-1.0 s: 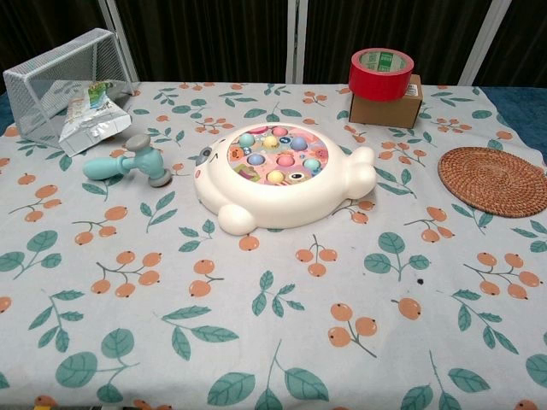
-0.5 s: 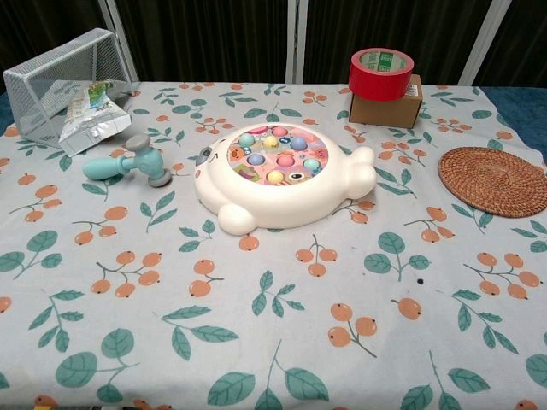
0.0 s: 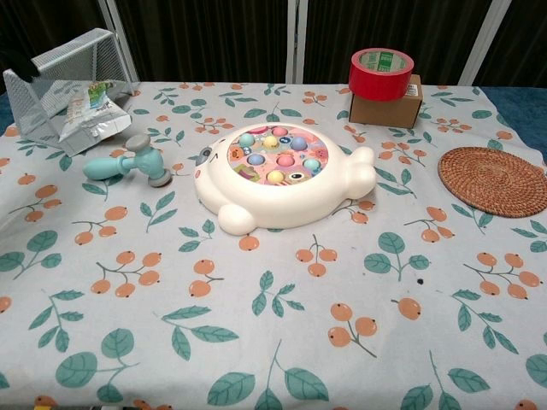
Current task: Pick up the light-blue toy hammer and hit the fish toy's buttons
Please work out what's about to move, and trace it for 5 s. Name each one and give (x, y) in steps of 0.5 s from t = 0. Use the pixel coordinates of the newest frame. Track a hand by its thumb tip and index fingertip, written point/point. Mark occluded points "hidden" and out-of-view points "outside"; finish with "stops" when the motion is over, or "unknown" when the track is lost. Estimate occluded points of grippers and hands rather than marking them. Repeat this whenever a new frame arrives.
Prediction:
light-blue toy hammer: (131, 163) (131, 163) (131, 163) (131, 163) (131, 163) (131, 162) (132, 155) (156, 105) (216, 102) (219, 111) (224, 105)
black five-fingered robot hand: (0, 126)/(30, 81) (94, 161)/(112, 126) (123, 175)/(133, 145) (133, 176)/(138, 146) (135, 173)/(138, 148) (136, 168)/(137, 149) (138, 161)/(134, 148) (164, 114)/(167, 97) (223, 110)/(225, 92) (228, 119)/(229, 102) (233, 113)/(233, 95)

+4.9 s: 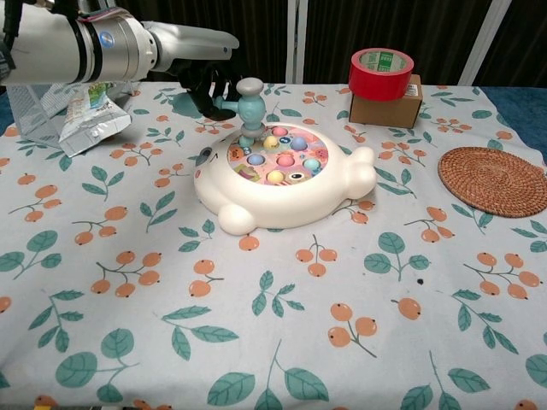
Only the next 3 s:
light-blue toy hammer: (225, 106) (221, 99) (156, 111) (132, 154) (131, 163) stops
black five-fingered robot hand: (234, 114)/(234, 97) (230, 108)/(230, 90) (166, 119)/(163, 103) (141, 163)/(138, 146) (134, 177)/(134, 153) (80, 135)/(88, 105) outside

